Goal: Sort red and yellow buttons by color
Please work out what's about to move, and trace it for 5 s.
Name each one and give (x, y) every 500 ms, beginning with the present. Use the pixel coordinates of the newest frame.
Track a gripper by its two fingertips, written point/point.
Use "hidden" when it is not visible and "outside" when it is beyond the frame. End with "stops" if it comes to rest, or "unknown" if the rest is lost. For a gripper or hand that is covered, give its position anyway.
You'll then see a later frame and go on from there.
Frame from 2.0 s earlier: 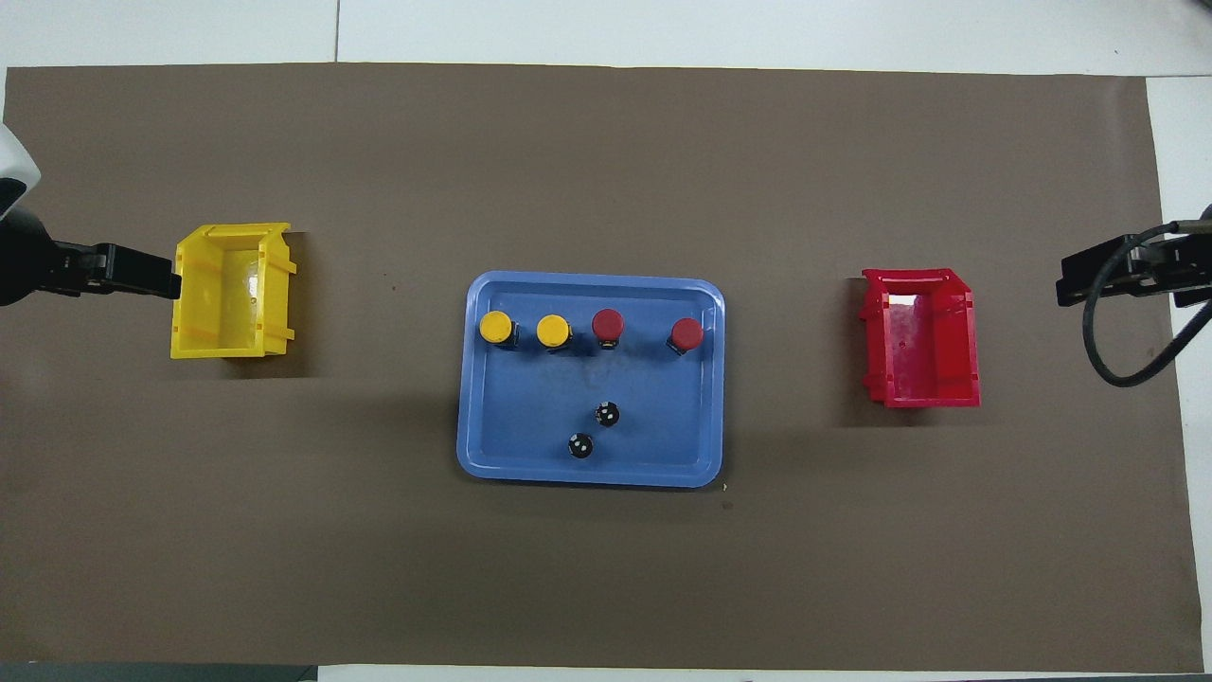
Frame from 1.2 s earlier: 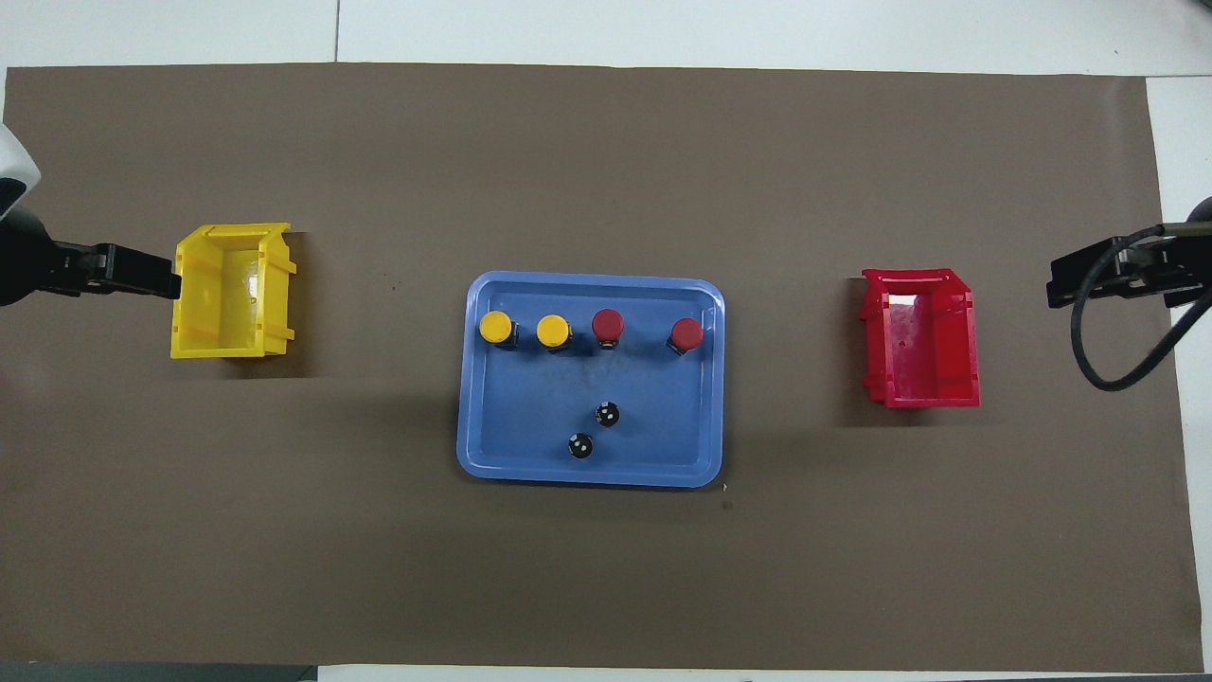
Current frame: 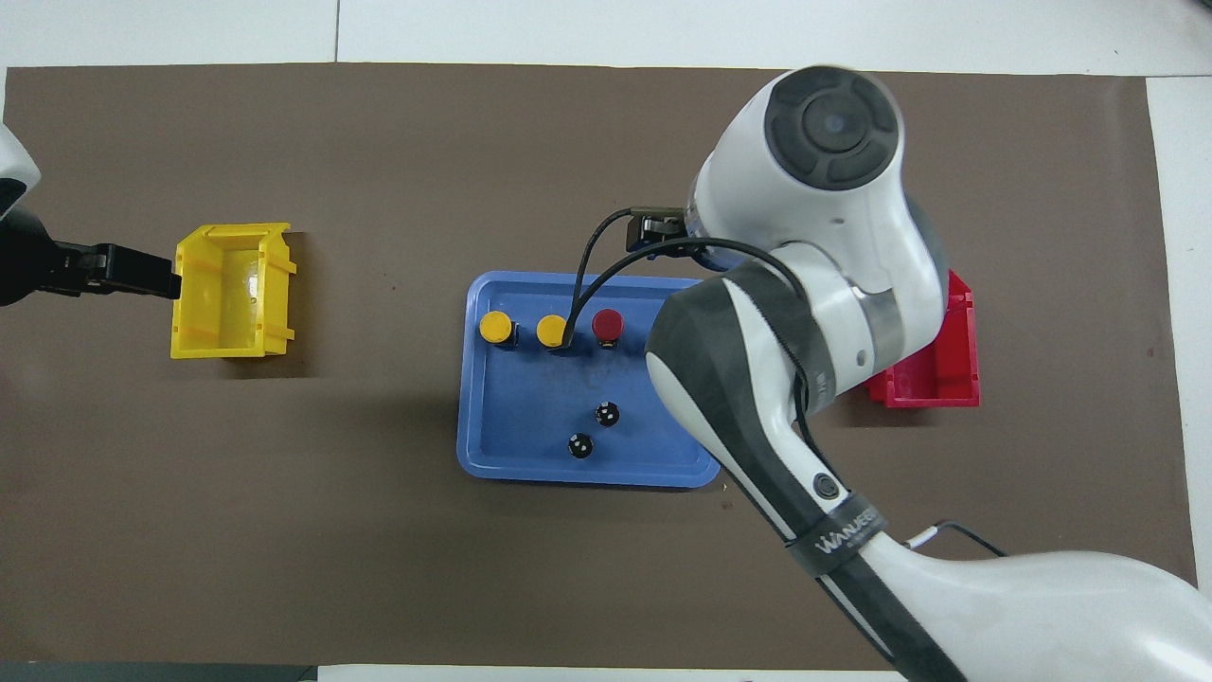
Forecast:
red push button: hidden (686, 335) hidden hidden (703, 320) hidden hidden hidden hidden (939, 360) hidden
yellow push button: (498, 328) (498, 328) (498, 328) (498, 328) (498, 328) (498, 328) (498, 328) (498, 328) (498, 328) (488, 326) (390, 312)
robot's left gripper: (169, 285)/(74, 283) (169, 285)/(74, 283) (169, 285)/(74, 283) (169, 285)/(74, 283) (169, 286)/(74, 284) (258, 272)/(164, 275) (473, 273)/(403, 278) (519, 304)/(459, 311) (522, 318)/(464, 324) (509, 325)/(479, 328) (394, 300)/(359, 303)
robot's right gripper: (739, 255)/(657, 248) (733, 314)/(661, 308) (714, 326)/(654, 323) (697, 328)/(669, 327) (800, 285)/(767, 285) (967, 322)/(934, 324) (952, 341)/(921, 345) (944, 350)/(916, 354) (940, 354)/(908, 358) (973, 324)/(925, 330) (893, 268)/(833, 275)

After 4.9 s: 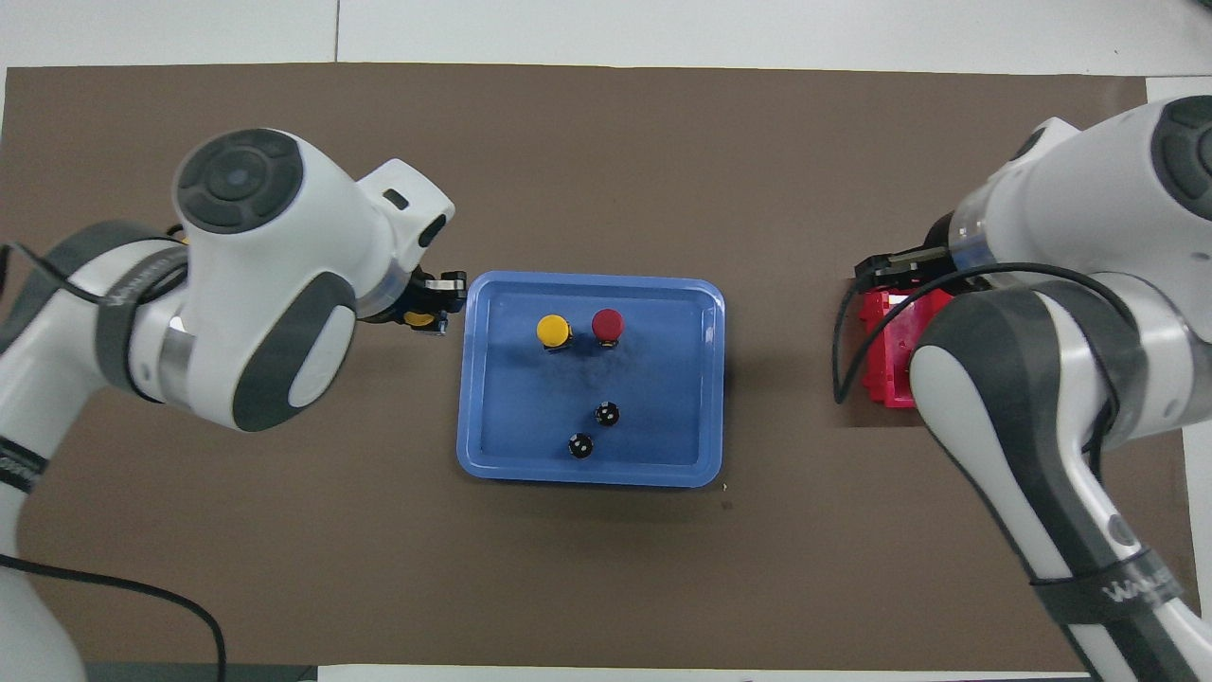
yellow push button: (424, 316) (214, 290) (222, 304) (227, 318) (226, 325) (225, 326) (225, 326) hidden (225, 326) (225, 326) hidden
robot's left gripper: (433, 308)/(399, 311) (192, 284)/(157, 283) (215, 298)/(182, 296) (233, 314)/(202, 312) (236, 322)/(206, 321) (244, 323)/(190, 322) (219, 296)/(142, 292) (379, 268)/(292, 271) (576, 317)/(504, 327) (583, 332)/(525, 341) (556, 316)/(526, 322)
robot's right gripper: (929, 272)/(869, 280) (699, 289)/(642, 288) (645, 306)/(591, 307) (636, 309)/(585, 312) (633, 318)/(587, 321) (632, 306)/(601, 307) (835, 248)/(798, 251) (965, 289)/(930, 294) (959, 305)/(927, 311) (946, 306)/(915, 312) (940, 310)/(902, 318)

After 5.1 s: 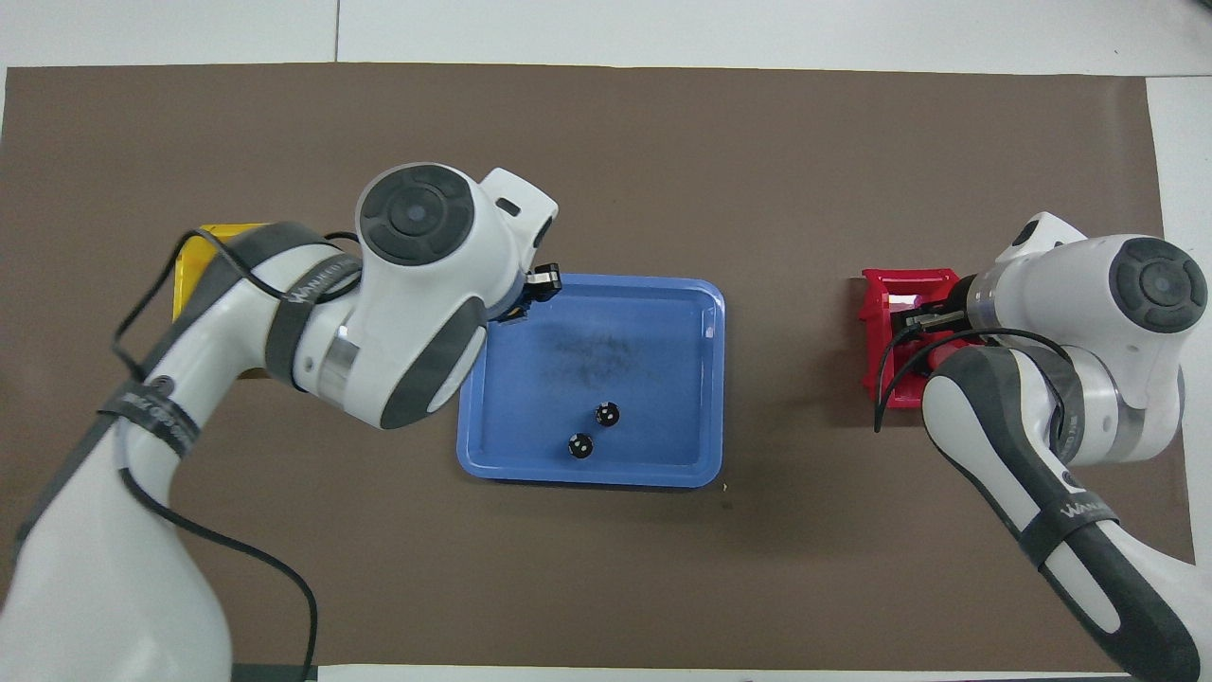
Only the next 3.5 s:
yellow push button: hidden (276, 250) (223, 250) (228, 260) stops
robot's left gripper: (523, 300)/(491, 307) (283, 238)/(247, 241) (218, 237)/(184, 238) (232, 255)/(201, 255) (245, 264)/(214, 264) (240, 262)/(200, 263) (232, 245)/(165, 245) (165, 249)/(72, 246)
robot's right gripper: (944, 310)/(900, 318) (1037, 269)/(955, 281) (1199, 267)/(1092, 273) outside/(1158, 274) outside/(1143, 277) stops

